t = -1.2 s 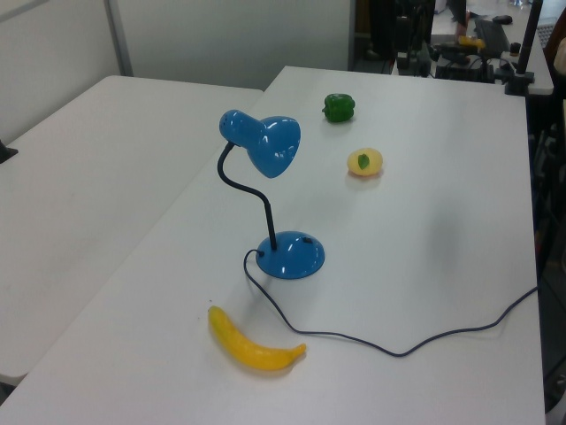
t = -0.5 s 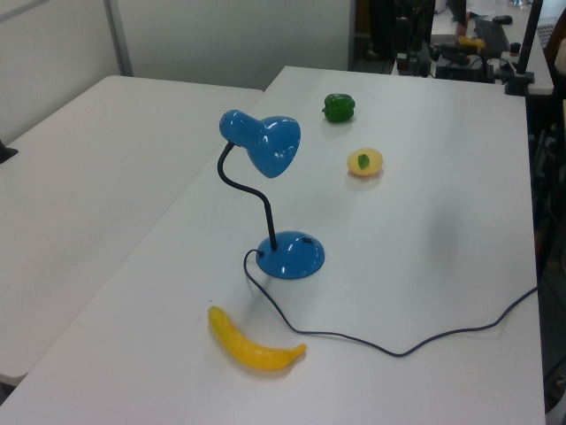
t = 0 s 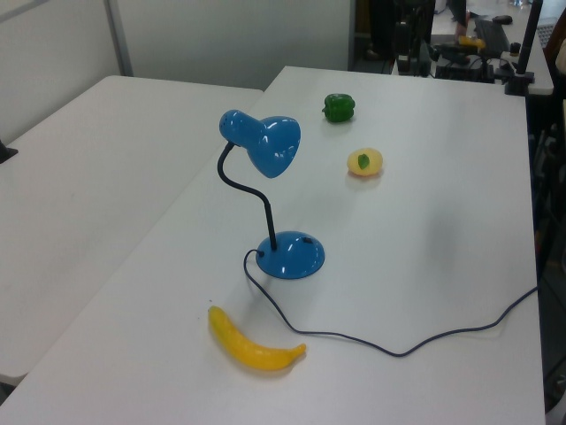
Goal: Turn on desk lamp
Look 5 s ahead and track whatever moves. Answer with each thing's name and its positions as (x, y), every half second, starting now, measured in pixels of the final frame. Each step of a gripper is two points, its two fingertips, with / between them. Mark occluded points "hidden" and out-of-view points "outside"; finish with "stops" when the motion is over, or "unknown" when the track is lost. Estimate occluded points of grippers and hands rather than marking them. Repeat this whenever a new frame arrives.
gripper: (413, 56)/(403, 70) (406, 72)/(406, 72) (389, 104)/(389, 104) (363, 167)/(363, 167) (336, 203)/(336, 204) (318, 219)/(318, 220) (308, 228)/(308, 228) (308, 232)/(308, 233) (306, 240)/(306, 240) (303, 240)/(303, 240) (300, 241)/(300, 241)

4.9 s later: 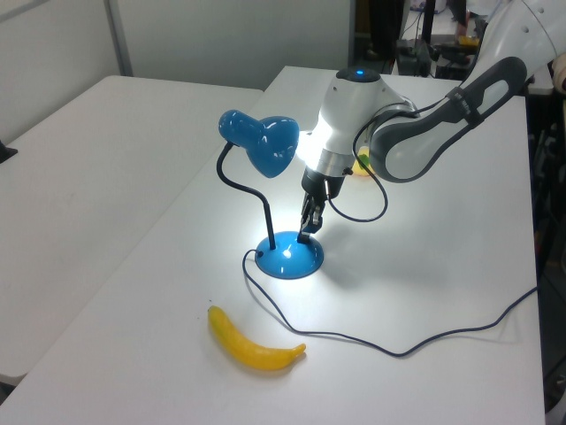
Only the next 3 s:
gripper: (301, 241)/(301, 241) (298, 241)/(298, 241) (324, 235)/(324, 235) (358, 170)/(358, 170) (395, 94)/(394, 95) (402, 72)/(399, 75) (409, 53)/(396, 69)

